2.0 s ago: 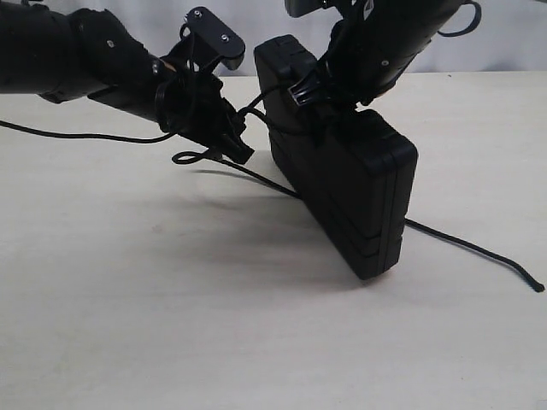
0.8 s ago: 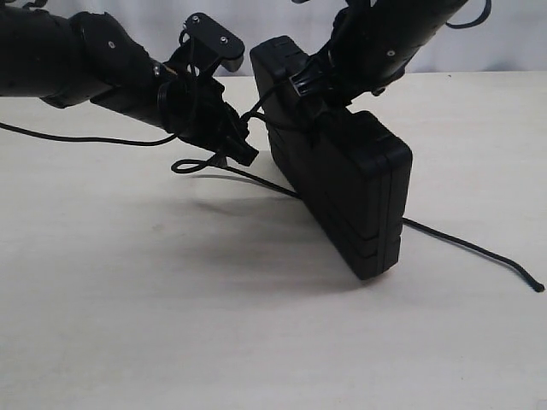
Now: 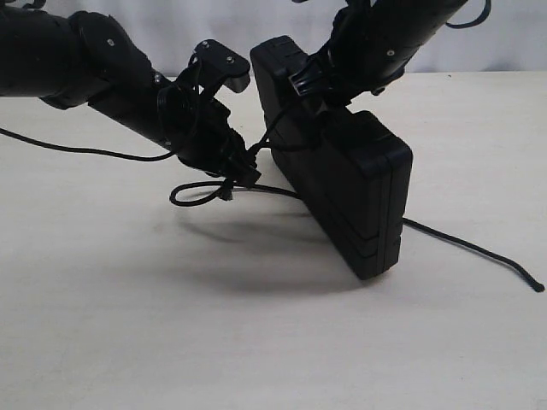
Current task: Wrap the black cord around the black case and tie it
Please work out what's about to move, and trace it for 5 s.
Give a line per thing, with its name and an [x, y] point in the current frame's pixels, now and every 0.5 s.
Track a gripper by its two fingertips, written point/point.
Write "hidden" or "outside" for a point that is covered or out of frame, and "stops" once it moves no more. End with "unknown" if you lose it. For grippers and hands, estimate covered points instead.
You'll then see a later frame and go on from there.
robot's left gripper: [249, 167]/[254, 171] [255, 180]/[260, 183] [239, 162]/[244, 166] [219, 174]/[224, 178] [224, 173]/[230, 177] [240, 162]/[246, 165] [230, 149]/[236, 152] [219, 179]/[225, 182] [246, 137]/[252, 139] [240, 154]/[246, 157] [233, 101]/[240, 105]
robot's right gripper: [307, 112]/[343, 95] [296, 113]/[332, 97] [296, 113]/[332, 97] [294, 115]/[330, 99] [293, 115]/[329, 99] [292, 115]/[327, 100] [291, 118]/[328, 100] [291, 118]/[328, 99] [291, 118]/[328, 99] [284, 122]/[334, 95] [283, 123]/[333, 95]

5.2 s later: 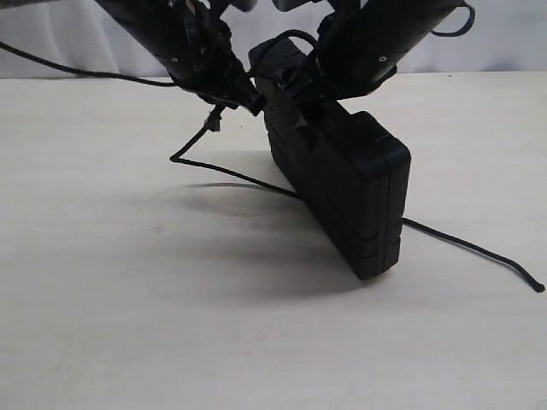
black cord: [294, 193] [295, 195] [295, 195] [297, 218] [300, 252] [302, 253] [300, 251] [290, 240] [295, 203] [296, 195] [296, 195]
robot's left gripper: [234, 99]/[240, 104] [237, 106]/[242, 112] [235, 143]/[240, 149] [216, 160]/[227, 183] [200, 210]/[199, 261] [221, 227]/[212, 274] [248, 248]/[242, 278] [215, 242]/[214, 250] [212, 191]/[214, 200] [209, 181]/[214, 187] [235, 160]/[240, 165]

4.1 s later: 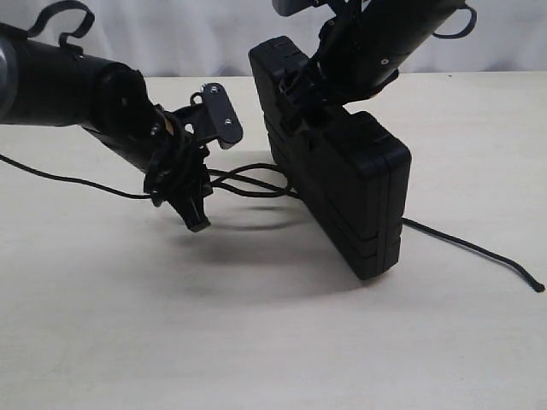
black case: [332, 160] [333, 160] [334, 160] [334, 160] [332, 160] [331, 161] [329, 161] [325, 162] [315, 165] [321, 163] [324, 162]
black cord: [297, 196] [296, 195] [296, 195] [296, 195] [295, 195] [295, 195] [296, 195] [301, 195] [312, 192] stops
robot's left gripper: [204, 187]/[207, 195] [218, 177]/[223, 183] [236, 147]/[241, 152] [235, 126]/[240, 132] [231, 99]/[237, 106] [238, 148]/[244, 152] [256, 150]/[261, 154] [270, 140]/[276, 145] [287, 131]/[293, 136] [289, 128]/[295, 133] [291, 128]/[297, 134]
robot's right gripper: [285, 129]/[335, 100] [285, 129]/[335, 100] [285, 129]/[335, 100] [285, 129]/[335, 100] [285, 129]/[334, 101] [277, 126]/[327, 100] [275, 126]/[325, 100] [270, 126]/[321, 101] [266, 126]/[317, 102] [301, 66]/[361, 48] [348, 99]/[401, 95]

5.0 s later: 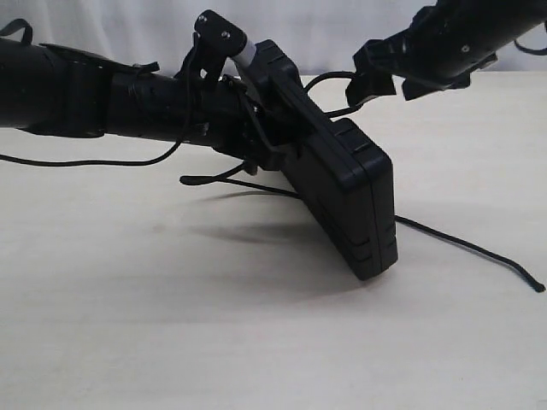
black case: [324, 162] [323, 163] [321, 163] [320, 164] [313, 167] [296, 198] [257, 241] stops
black cord: [312, 190] [318, 186] [323, 183] [329, 179] [376, 175] [380, 175] [342, 184] [342, 190] [342, 195] stops
robot's left gripper: [291, 128]/[297, 134] [297, 130]/[303, 135] [293, 129]/[304, 138] [276, 106]/[299, 143] [267, 119]/[287, 158] [265, 91]/[286, 135] [217, 143]/[240, 183] [249, 171]/[265, 212] [229, 186]/[230, 189] [228, 191]/[229, 194] [222, 188]/[223, 191]
robot's right gripper: [348, 99]/[401, 95] [339, 101]/[369, 98] [351, 105]/[354, 105] [356, 79]/[359, 78] [378, 57]/[381, 57] [376, 56]/[380, 56] [348, 90]/[351, 90] [304, 110]/[307, 110] [336, 128]/[388, 106] [333, 110]/[378, 112] [452, 113]/[512, 108]

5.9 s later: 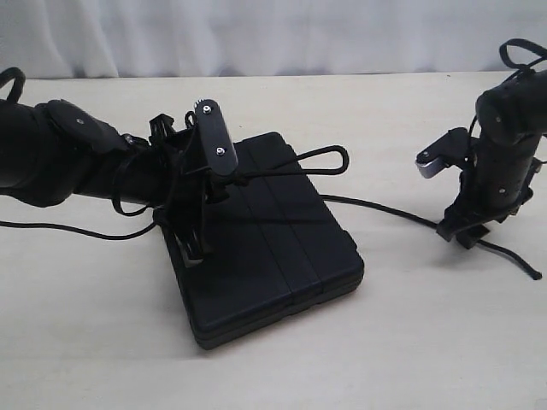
black cord: [342, 199] [333, 188] [313, 187] [318, 181] [315, 186] [318, 184] [322, 182] [325, 180] [324, 177] [320, 176] [330, 190]
robot's left gripper: [226, 193]/[226, 195] [226, 194]/[227, 196] [234, 205]/[234, 207] [243, 179]/[243, 181] [237, 178]/[237, 180] [251, 169]/[251, 171] [245, 163]/[245, 165] [261, 170]/[261, 172] [263, 162]/[263, 164] [254, 143]/[255, 145] [267, 164]/[268, 167]
robot's right gripper: [467, 250]/[499, 225] [445, 252]/[447, 251] [369, 172]/[372, 173] [350, 150]/[352, 151] [344, 150]/[347, 152] [344, 161]/[346, 163] [340, 165]/[342, 167] [339, 167]/[341, 169] [339, 166]/[341, 168] [329, 178]/[331, 180] [318, 168]/[338, 186]

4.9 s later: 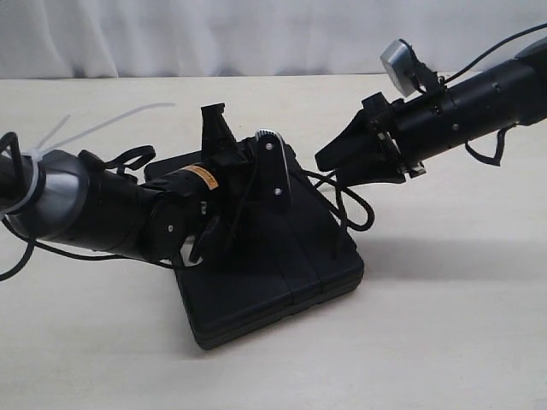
black case: [257, 241] [257, 241] [257, 241] [257, 241] [257, 241] [257, 241] [250, 247] [233, 263] [230, 263] [227, 256] [219, 244]
black cord: [329, 188] [333, 198] [333, 198] [331, 197] [330, 196] [333, 195] [327, 187] [338, 186] [334, 197] [326, 194] [318, 167]
robot's left gripper: [267, 164]/[267, 167] [267, 164]/[268, 167] [267, 166]/[268, 169] [267, 170]/[267, 172] [267, 170]/[267, 172] [267, 171]/[267, 173] [264, 179]/[265, 181] [242, 178]/[243, 180] [240, 158]/[263, 210] [231, 161]/[251, 216] [230, 158]/[250, 214]
robot's right gripper: [316, 165]/[335, 183] [327, 147]/[349, 156] [384, 282]/[387, 230] [362, 296]/[348, 239] [346, 296]/[332, 255] [346, 256]/[345, 251] [336, 94]/[338, 88] [376, 13]/[380, 6] [366, 20]/[369, 13] outside outside

